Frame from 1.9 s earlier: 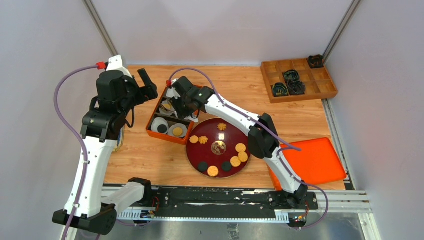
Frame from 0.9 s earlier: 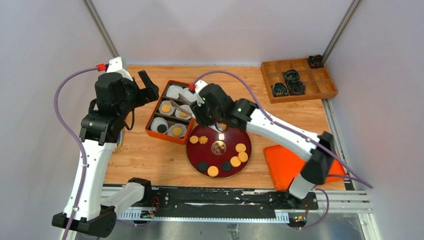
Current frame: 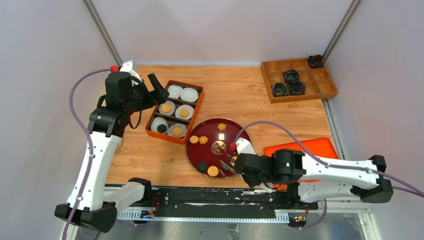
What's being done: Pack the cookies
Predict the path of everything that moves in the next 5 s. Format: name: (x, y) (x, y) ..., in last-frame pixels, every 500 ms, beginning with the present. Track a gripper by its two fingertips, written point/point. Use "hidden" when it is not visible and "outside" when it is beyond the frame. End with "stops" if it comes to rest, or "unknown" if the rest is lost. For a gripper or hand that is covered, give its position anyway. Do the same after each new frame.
metal tongs: (247, 176) (248, 182) (240, 175) (235, 170) (232, 168) (224, 156) (225, 156) (230, 167) (234, 172) (231, 172) (227, 171)
black round cookie: (227, 166) (225, 164) hidden hidden hidden (213, 154) (214, 154) (213, 154) (210, 156) hidden hidden
robot's right gripper: (246, 179)/(252, 173) (249, 186)/(256, 180) (239, 179)/(245, 174) (232, 174)/(240, 168) (230, 172)/(238, 167) (222, 158)/(229, 153) (228, 163)/(235, 158) (231, 173)/(238, 169) (232, 178)/(239, 173) (233, 179)/(239, 174) (224, 176)/(232, 170)

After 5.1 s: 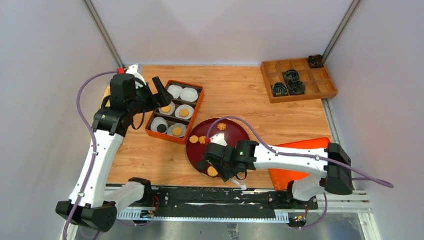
metal tongs: (227, 171) (223, 165) (223, 163) (230, 171) (230, 177) (227, 176) (223, 174) (223, 173) (223, 171) (223, 167) (222, 163)
robot's right gripper: (224, 176)/(232, 170) (222, 171)/(229, 165) (221, 166)/(227, 161) (230, 176)/(236, 171) (229, 182)/(235, 177) (227, 179)/(235, 172) (222, 178)/(229, 172) (220, 176)/(227, 171) (222, 175)/(229, 170) (222, 174)/(228, 170) (222, 169)/(229, 165)

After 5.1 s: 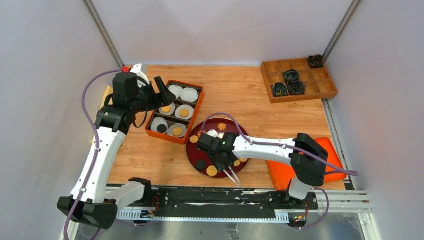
metal tongs: (221, 162) (221, 162) (222, 153) (222, 140) (209, 113) (199, 102) (197, 101) (197, 100) (201, 101) (216, 122) (227, 167)
robot's right gripper: (222, 168)/(228, 164) (221, 167)/(228, 163) (222, 159)/(229, 155) (221, 147)/(229, 142) (208, 114)/(215, 110) (200, 104)/(206, 100) (198, 105)/(204, 101) (198, 104)/(205, 100) (199, 105)/(206, 101) (217, 121)/(223, 117) (229, 174)/(234, 168)

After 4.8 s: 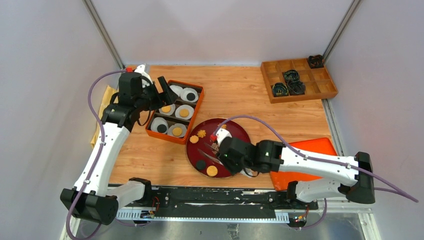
metal tongs: (227, 161) (229, 181) (222, 178) (217, 169) (215, 165) (214, 164) (213, 160) (213, 151) (205, 126) (192, 102) (187, 95)
black round cookie: (201, 164) (201, 164) (198, 160) (195, 152) (193, 148) (194, 147) hidden hidden hidden hidden hidden
robot's left gripper: (161, 101)/(178, 96) (161, 101)/(177, 96) (161, 101)/(177, 96) (161, 101)/(177, 96) (161, 101)/(177, 96) (161, 102)/(177, 96) (161, 102)/(177, 97) (164, 101)/(174, 98) (158, 98)/(171, 93) stops
robot's right gripper: (226, 166)/(231, 160) (231, 185)/(236, 179) (222, 183)/(227, 177) (217, 173)/(223, 168) (213, 171)/(220, 165) (213, 170)/(219, 164) (212, 166)/(218, 161) (214, 161)/(221, 156) (208, 128)/(216, 124) (188, 105)/(195, 101) (185, 100)/(191, 97)

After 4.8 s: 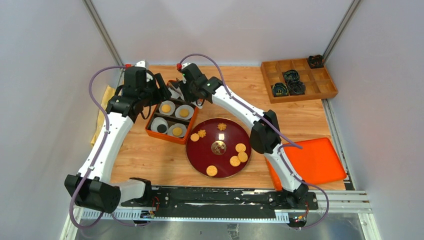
dark red round plate: (219, 148) (219, 148) (219, 148) (219, 148) (219, 148) (219, 148) (219, 148) (219, 148) (219, 146) (227, 128) (231, 107)
metal tongs: (187, 95) (187, 95) (188, 95) (197, 98) (238, 108) (257, 112) (256, 118) (256, 121) (256, 121) (261, 115) (267, 109)
yellow flower-shaped cookie: (201, 133) (201, 133) (201, 133) (201, 133) (201, 133) (201, 133) (201, 133) (201, 133) (202, 132) (210, 116) (217, 96)
robot's left gripper: (157, 98)/(171, 93) (156, 97)/(170, 92) (156, 97)/(170, 92) (157, 96)/(171, 92) (166, 104)/(178, 101) (172, 114)/(184, 113) (175, 116)/(187, 114) (175, 116)/(188, 114) (177, 112)/(189, 111) (181, 108)/(193, 106) (196, 99)/(199, 99)
robot's right gripper: (186, 99)/(192, 96) (184, 101)/(190, 98) (185, 101)/(193, 97) (195, 104)/(197, 103) (244, 109)/(247, 108) (257, 116)/(260, 116) (253, 121)/(263, 121) (253, 118)/(253, 118) (238, 135)/(238, 135) (243, 108)/(243, 108) (250, 87)/(250, 87)

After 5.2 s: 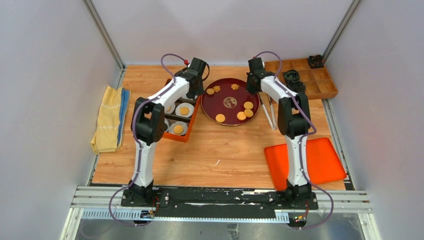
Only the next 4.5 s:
orange compartment box: (176, 109) (176, 109) (173, 130) (181, 148) (189, 152) (194, 154) (194, 154) (194, 154) (184, 141) (179, 133)
yellow round cookie: (184, 111) (184, 111) (180, 130) (189, 149) (197, 156) (201, 160) (201, 160) hidden hidden (182, 138)
robot's left gripper: (197, 94)/(198, 94) (193, 95)/(194, 95) (192, 119)/(192, 119) (203, 140)/(204, 140) (225, 150)/(226, 150) (210, 129)/(211, 129) (161, 135)/(161, 134) (154, 116)/(154, 116) (148, 111)/(148, 111) (153, 111)/(153, 111)
robot's right gripper: (250, 91)/(250, 91) (252, 81)/(252, 81) (251, 86)/(251, 86) (248, 92)/(248, 92) (251, 116)/(251, 116) (250, 151)/(250, 151) (227, 190)/(227, 190) (200, 190)/(200, 190) (191, 163)/(191, 163) (200, 143)/(200, 143)

